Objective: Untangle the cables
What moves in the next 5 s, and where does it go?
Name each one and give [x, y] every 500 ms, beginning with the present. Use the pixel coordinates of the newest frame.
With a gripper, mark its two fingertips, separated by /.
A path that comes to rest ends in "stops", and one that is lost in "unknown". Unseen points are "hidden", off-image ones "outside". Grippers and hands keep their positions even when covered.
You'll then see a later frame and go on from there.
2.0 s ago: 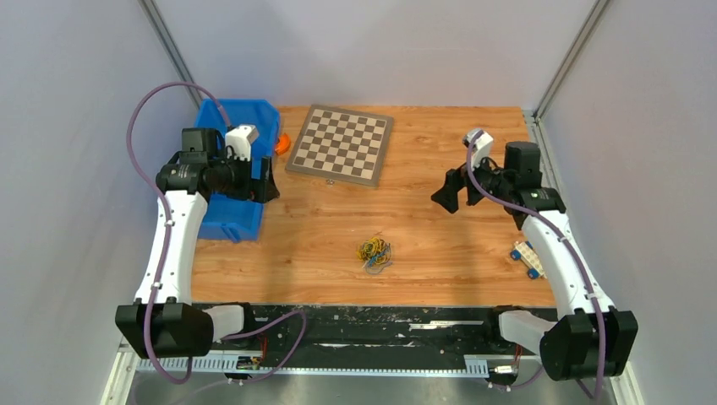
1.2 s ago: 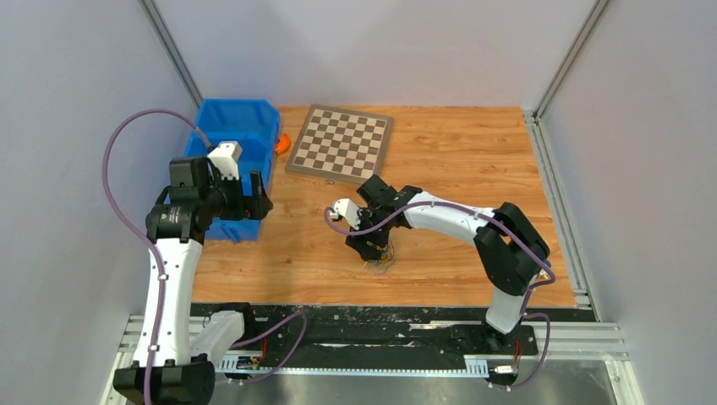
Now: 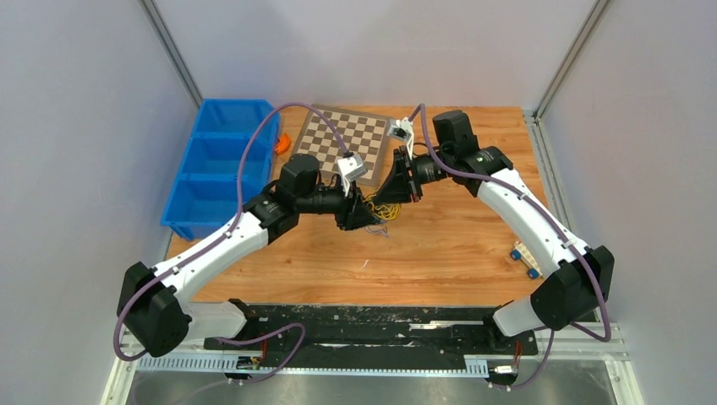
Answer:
yellow cable bundle: [383, 209] [358, 197] [343, 200] [314, 202] [343, 187] [370, 177] [363, 165] [326, 156] [305, 151] [265, 144] [286, 147]
short blue cable: [380, 223] [378, 190] [413, 184] [495, 177] [468, 237] stops
long blue cable: [378, 226] [354, 217] [337, 221] [314, 221] [344, 209] [371, 200] [368, 184] [352, 175] [331, 170] [281, 162] [302, 169]
thin black cable: [382, 211] [356, 199] [341, 199] [319, 196] [342, 190] [372, 181] [363, 171] [327, 169] [309, 162] [265, 147] [286, 153]
thin black cable: [383, 210] [357, 198] [342, 201] [315, 202] [343, 189] [370, 179] [363, 167] [326, 160] [307, 154] [265, 145] [286, 148]
robot's left gripper: [376, 212]/[379, 219] [346, 208]/[346, 208] [333, 213]/[333, 213] [304, 219]/[304, 219] [338, 200]/[338, 200] [364, 192]/[364, 192] [360, 178]/[360, 178] [315, 167]/[315, 167] [295, 160]/[295, 160] [262, 156]/[262, 156] [281, 160]/[281, 160]
robot's right gripper: [374, 201]/[374, 200] [433, 162]/[433, 162] [470, 160]/[470, 160] [515, 162]/[516, 162] [445, 178]/[461, 171] [382, 204]/[387, 187] [376, 203]/[376, 202] [443, 183]/[444, 183] [466, 188]/[467, 188] [523, 168]/[523, 168] [485, 167]/[495, 166]

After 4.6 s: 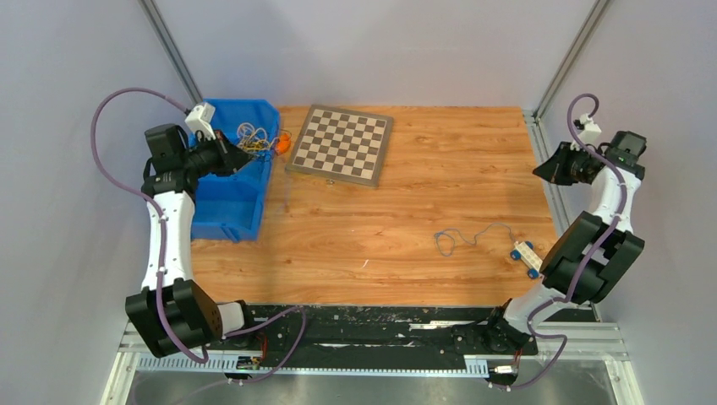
yellow cable bundle: [257, 143] [290, 147] [323, 152] [333, 151] [334, 156] [342, 165] [364, 173] [368, 180] [371, 188] [373, 191] [372, 194]
long blue cable: [270, 160] [306, 170] [342, 180] [360, 181] [363, 184] [368, 193] [381, 214] [385, 222] [389, 226] stops
thin black cable: [255, 143] [291, 154] [326, 165] [338, 168] [341, 173] [349, 182] [369, 198] [374, 206] [377, 211] [378, 214] [378, 219]
thin black cable: [257, 143] [290, 149] [324, 155] [335, 156] [335, 161] [343, 169] [365, 179] [369, 185] [373, 194] [375, 198] [374, 200]
robot's left gripper: [255, 156]/[255, 156] [292, 159]/[292, 159] [335, 169]/[335, 169] [337, 167]/[337, 167] [298, 156]/[298, 156] [330, 172]/[330, 172] [365, 193]/[365, 193] [363, 200]/[363, 200] [347, 191]/[350, 198] [356, 205]/[356, 208] [362, 203]/[362, 203]
robot's right gripper: [532, 170]/[533, 170] [461, 168]/[473, 163] [369, 186]/[374, 170] [367, 175]/[367, 174] [459, 153]/[460, 153] [401, 186]/[412, 164] [367, 197]/[371, 176] [365, 196]/[366, 187] [372, 197]/[372, 196] [374, 201]/[374, 200] [372, 207]/[372, 206]

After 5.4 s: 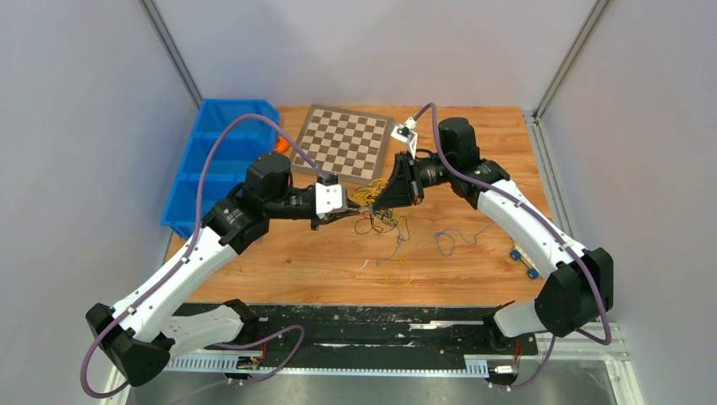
yellow cable bundle: [372, 195] [371, 195] [394, 178] [455, 160] [475, 150] [442, 148] [397, 160] [397, 167] [439, 155] [460, 151] [463, 156]
long blue cable: [389, 229] [389, 229] [392, 210] [341, 192] [327, 210] [345, 219] [336, 227] stops
thin black cable: [378, 219] [376, 220] [401, 197] [450, 171] [467, 159] [436, 160] [396, 179] [397, 181] [410, 146] [395, 100] [376, 79]
thin black cable: [374, 200] [373, 200] [396, 185] [455, 165] [474, 155] [441, 153] [398, 167] [398, 172] [438, 154] [460, 150] [463, 155]
robot's left gripper: [360, 208]/[360, 212] [360, 208]/[360, 213] [350, 207]/[350, 207] [324, 195]/[324, 195] [296, 174]/[296, 174] [315, 197]/[320, 204] [362, 183]/[369, 204] [379, 192]/[379, 192] [368, 145]/[368, 145] [348, 61]/[348, 61] [291, 4]/[291, 4]
robot's right gripper: [372, 207]/[372, 206] [371, 208]/[371, 207] [395, 185]/[395, 184] [450, 156]/[451, 156] [483, 155]/[483, 155] [442, 146]/[442, 146] [400, 164]/[400, 164] [396, 169]/[396, 169] [440, 155]/[440, 155] [457, 155]/[458, 156] [468, 164]/[470, 165]

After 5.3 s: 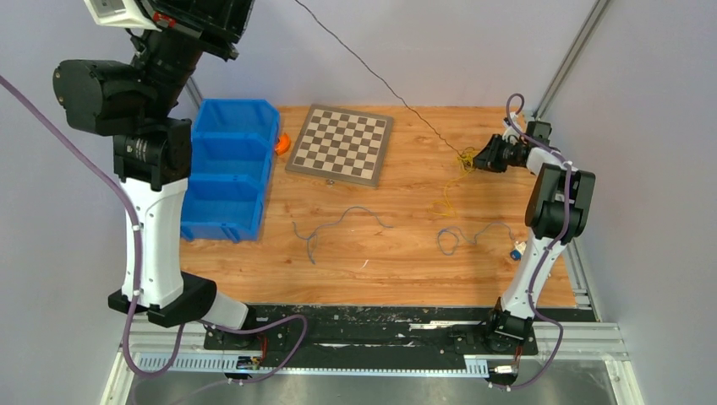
yellow cable bundle: [466, 160] [469, 165] [465, 155] [446, 140] [420, 147] [402, 151] [397, 152] [419, 140] [401, 157] [385, 180] [383, 183]
thin black cable: [364, 65] [352, 70] [355, 97] [363, 139] [350, 164] [341, 182] [344, 189] [339, 186] [334, 195] stops
thin black cable: [466, 159] [469, 164] [465, 155] [445, 140] [420, 147] [402, 151] [397, 152] [419, 140] [402, 154] [386, 176] [384, 179]
robot's left gripper: outside outside outside [317, 123]/[317, 123] [313, 144]/[327, 154] [369, 156]/[374, 177] [379, 174]/[379, 174] [323, 171]/[324, 175] [365, 150]/[366, 157] [375, 169]/[376, 172] [373, 169]/[374, 175]
robot's right gripper: [470, 163]/[473, 164] [478, 167]/[479, 168] [471, 161]/[472, 161] [456, 134]/[456, 134] [430, 140]/[431, 141] [408, 145]/[408, 146] [406, 146]/[406, 146] [435, 129]/[436, 129] [405, 150]/[406, 149] [389, 172]/[389, 171] [387, 176]/[387, 175]

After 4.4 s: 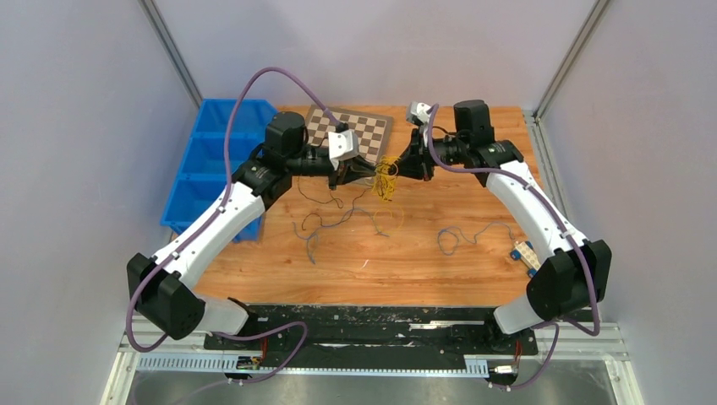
yellow cable bundle: [385, 180] [384, 183] [383, 185] [393, 185] [412, 187] [406, 193] [389, 200] [386, 204] [389, 198] [392, 191] [411, 193]
thin black cable: [387, 176] [385, 179] [384, 182] [393, 183] [412, 185] [406, 190] [389, 197] [386, 200] [389, 193] [392, 183] [395, 136]
robot's left gripper: [376, 170]/[376, 172] [373, 169]/[374, 174] [374, 173]/[375, 174] [371, 169]/[371, 169] [339, 118]/[339, 118] [358, 142]/[363, 162] [374, 176]/[376, 195] [375, 193]/[375, 193] [382, 186]/[382, 186] [389, 173]/[389, 173] [374, 113]/[374, 113]
robot's right gripper: [389, 171]/[390, 170] [387, 175]/[387, 174] [385, 177]/[386, 175] [395, 176]/[395, 175] [437, 181]/[437, 180] [412, 185]/[412, 184] [390, 191]/[390, 190] [389, 192]/[389, 191] [384, 192]/[384, 191] [393, 185]/[393, 184] [416, 190]/[416, 189]

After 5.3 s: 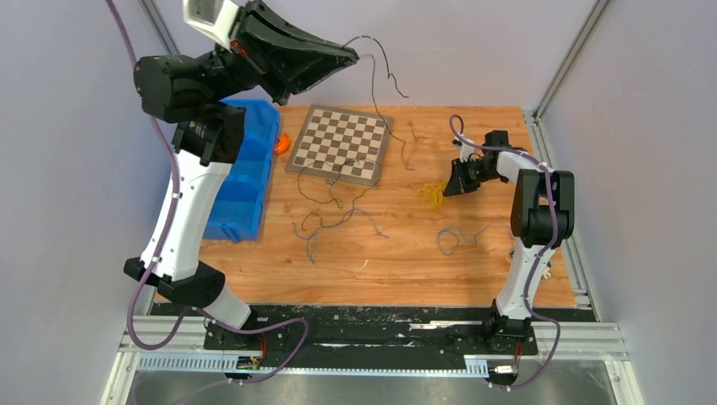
yellow cable bundle: [432, 195] [441, 190] [453, 157] [447, 146] [440, 139] [441, 135] [457, 123] [488, 144] [491, 176] [485, 176] [482, 176]
thin black cable: [387, 95] [374, 54] [411, 94] [422, 145] [427, 178] [424, 181] [415, 175] [394, 178] [430, 169] [446, 163] [446, 163]
robot's left gripper: [353, 53]/[353, 53] [338, 8]/[338, 8] [395, 33]/[395, 33] [391, 101]/[403, 111] [414, 126]/[418, 154] [405, 159]/[405, 159] [317, 158]/[317, 158] [252, 171]/[252, 171] [280, 185]/[280, 185] [324, 163]/[324, 163] [352, 179]/[359, 200]
robot's right gripper: [444, 194]/[444, 194] [454, 188]/[455, 188] [467, 148]/[468, 148] [466, 132]/[467, 132] [446, 133]/[447, 133] [451, 133]/[452, 132] [509, 99]/[510, 98] [559, 86]/[560, 85] [562, 79]/[563, 79] [547, 72]/[547, 72] [496, 76]/[497, 75]

